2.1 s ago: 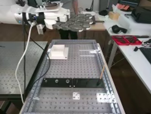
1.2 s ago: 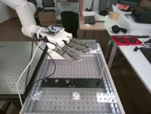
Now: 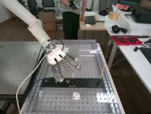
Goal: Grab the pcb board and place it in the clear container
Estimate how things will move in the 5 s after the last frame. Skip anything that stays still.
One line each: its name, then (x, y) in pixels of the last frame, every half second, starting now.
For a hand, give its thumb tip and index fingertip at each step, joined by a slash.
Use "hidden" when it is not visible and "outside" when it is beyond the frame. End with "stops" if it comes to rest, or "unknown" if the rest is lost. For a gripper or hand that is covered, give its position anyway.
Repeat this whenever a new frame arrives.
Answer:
five-fingered robot hand: (77, 59)/(81, 69) (76, 66)/(78, 74) (76, 69)/(77, 77) (78, 72)/(78, 80) (77, 74)/(77, 81) (77, 75)/(77, 82) (77, 77)/(76, 83) (77, 78)/(77, 85) (78, 78)/(78, 85) stops
human hand in black glove on the left: (77, 5)/(77, 9) (77, 7)/(78, 11) (77, 9)/(77, 13) (77, 10)/(77, 14) (77, 10)/(77, 14) stops

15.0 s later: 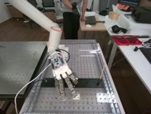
five-fingered robot hand: (77, 79)/(76, 84) (77, 78)/(77, 82) (77, 76)/(77, 81) (79, 72)/(81, 78) (83, 64)/(89, 74) (86, 55)/(96, 67) (89, 45)/(102, 55) (91, 40)/(105, 48) (92, 39)/(106, 47) (92, 39)/(106, 46) (93, 38)/(107, 45)
human hand in black glove on the left: (78, 11)/(78, 14) (79, 10)/(79, 14) (79, 9)/(79, 13) (79, 7)/(79, 11) (78, 4)/(80, 7) (78, 2)/(80, 4) outside outside outside outside outside
bare human hand on the right: (80, 20)/(83, 21) (80, 20)/(83, 21) (80, 20)/(83, 21) (81, 20)/(84, 21) (84, 20)/(87, 21) (85, 21)/(89, 20) stops

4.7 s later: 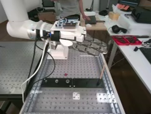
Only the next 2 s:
bare human hand on the right: (85, 21)/(89, 20) (85, 21)/(90, 20) (85, 20)/(90, 20) (83, 20)/(87, 20) (81, 21)/(84, 22)

